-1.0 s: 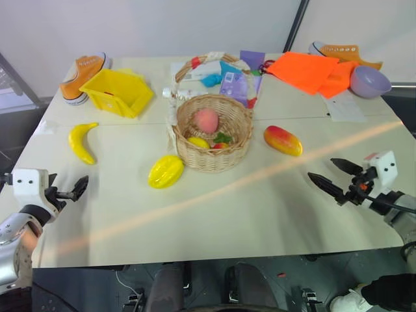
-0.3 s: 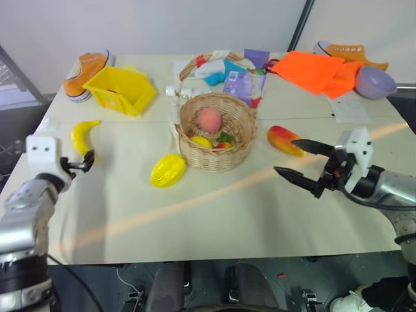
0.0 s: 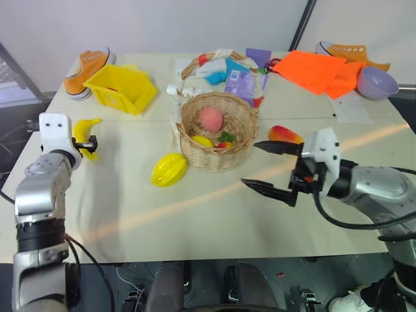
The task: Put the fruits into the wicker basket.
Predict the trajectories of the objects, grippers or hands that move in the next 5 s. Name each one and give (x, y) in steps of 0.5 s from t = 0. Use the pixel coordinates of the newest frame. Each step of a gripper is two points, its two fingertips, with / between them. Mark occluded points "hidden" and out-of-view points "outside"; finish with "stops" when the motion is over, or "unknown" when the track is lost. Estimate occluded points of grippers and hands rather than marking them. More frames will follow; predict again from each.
yellow banana: (82, 137) (83, 136) (69, 119) (158, 117) (221, 111) (218, 131) (219, 132) (218, 131) (221, 132) (220, 131) (217, 131)
yellow starfruit: (169, 170) (169, 170) (169, 170) (170, 168) (170, 168) (170, 168) (171, 165) (172, 161) (201, 106) (211, 125) (207, 126)
red and yellow mango: (287, 140) (287, 140) (287, 140) (288, 140) (288, 140) (288, 140) (287, 139) (287, 139) (288, 139) (287, 139) (271, 131)
left gripper: (94, 136)/(68, 136) (97, 141)/(77, 138) (73, 130)/(58, 129) (156, 128)/(143, 120) (206, 125)/(192, 112) (183, 147)/(164, 127) (170, 164)/(152, 146) (177, 172)/(162, 155) (207, 121)/(190, 99) (222, 131)/(202, 109) (201, 142)/(183, 118)
right gripper: (240, 179)/(254, 144) (220, 187)/(232, 150) (224, 189)/(236, 153) (247, 170)/(263, 138) (248, 166)/(265, 134) (245, 167)/(261, 135) (239, 169)/(255, 136) (235, 172)/(250, 137) (241, 164)/(257, 130) (258, 150)/(281, 126) (261, 142)/(283, 123)

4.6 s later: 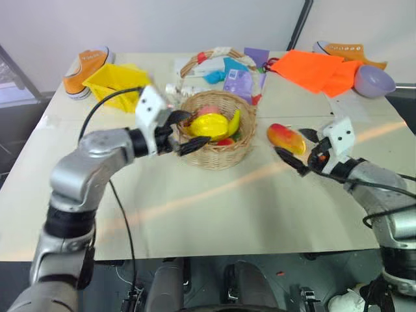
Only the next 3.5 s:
yellow banana: (219, 131) (217, 131) (214, 131) (215, 131) (218, 129) (217, 126) (271, 126) (339, 125)
yellow starfruit: (209, 126) (207, 126) (205, 127) (205, 127) (206, 125) (203, 122) (259, 116) (330, 109)
red and yellow mango: (286, 138) (267, 130) (248, 121) (231, 116) (224, 123) (220, 128) (264, 122) (328, 115)
wicker basket: (216, 123) (214, 123) (211, 123) (211, 123) (214, 122) (212, 121) (268, 119) (336, 117)
pink peach: (209, 117) (207, 117) (205, 117) (205, 116) (208, 116) (207, 116) (269, 114) (344, 113)
left gripper: (211, 138)/(192, 114) (199, 144)/(180, 120) (186, 149)/(168, 125) (177, 154)/(159, 129) (183, 155)/(165, 130) (190, 156)/(172, 131) (194, 157)/(177, 133) (198, 159)/(181, 135)
right gripper: (274, 147)/(298, 129) (258, 140)/(280, 122) (242, 134)/(262, 114) (224, 129)/(244, 107) (226, 117)/(242, 100) (244, 98)/(254, 93) (308, 98)/(316, 95) (381, 104)/(389, 101)

